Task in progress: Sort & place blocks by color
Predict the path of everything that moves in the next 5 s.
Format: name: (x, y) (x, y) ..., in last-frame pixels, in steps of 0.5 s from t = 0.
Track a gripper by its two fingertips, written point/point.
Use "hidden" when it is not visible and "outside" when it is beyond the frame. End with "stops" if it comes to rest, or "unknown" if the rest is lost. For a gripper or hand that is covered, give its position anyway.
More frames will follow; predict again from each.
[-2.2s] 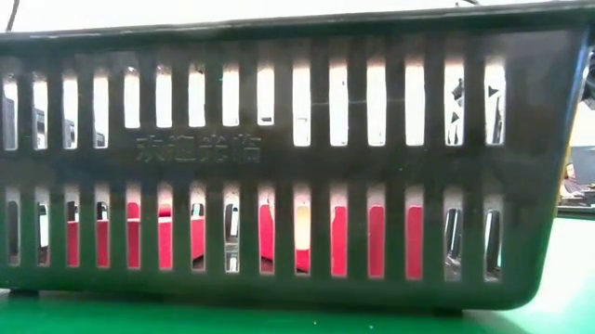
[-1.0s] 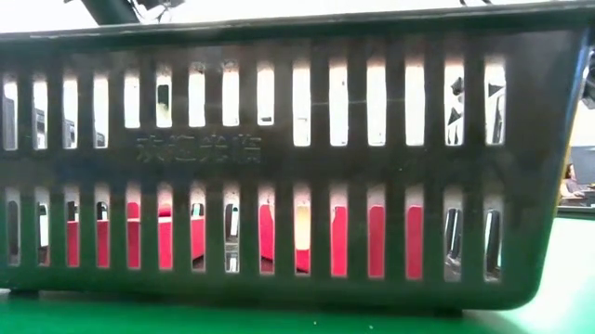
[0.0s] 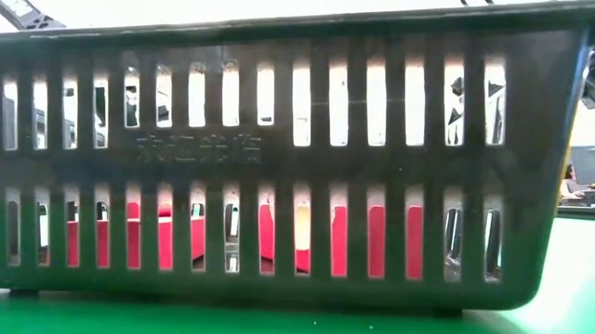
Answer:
left gripper: (154, 134)/(173, 121) (154, 132)/(172, 118) (160, 122)/(173, 108) (170, 101)/(171, 88) (167, 96)/(167, 91) (167, 118)/(171, 105) (164, 126)/(169, 112) (157, 133)/(164, 122) stops

